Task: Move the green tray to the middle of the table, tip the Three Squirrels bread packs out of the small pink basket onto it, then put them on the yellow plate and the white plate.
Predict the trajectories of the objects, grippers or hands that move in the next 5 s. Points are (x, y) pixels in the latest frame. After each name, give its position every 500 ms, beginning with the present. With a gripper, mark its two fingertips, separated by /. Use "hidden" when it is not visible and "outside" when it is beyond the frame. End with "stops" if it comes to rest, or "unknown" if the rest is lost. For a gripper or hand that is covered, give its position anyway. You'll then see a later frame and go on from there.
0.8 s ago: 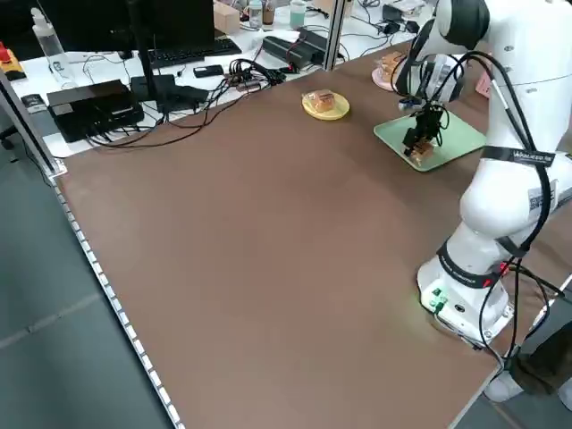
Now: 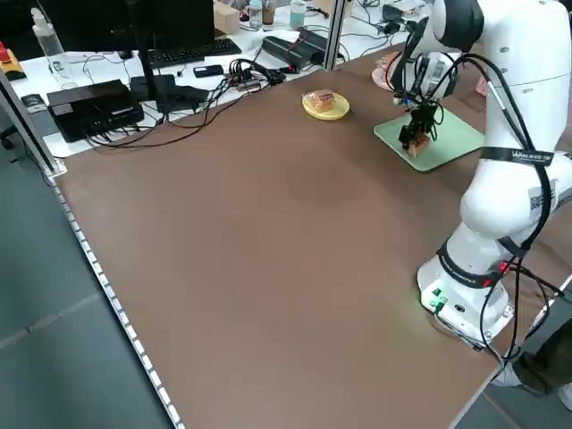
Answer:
wrapped bread pack: (417, 143) (392, 121) (367, 98) (345, 84) (329, 80) (328, 83) (326, 85) (325, 87) stops
black robot gripper: (406, 147)/(424, 139) (380, 124)/(399, 117) (355, 101)/(373, 94) (334, 85)/(352, 79) (318, 81)/(336, 76) (317, 83)/(335, 78) (316, 85)/(334, 80) (316, 87)/(333, 81) (314, 86)/(336, 80) (313, 86)/(338, 80) outside

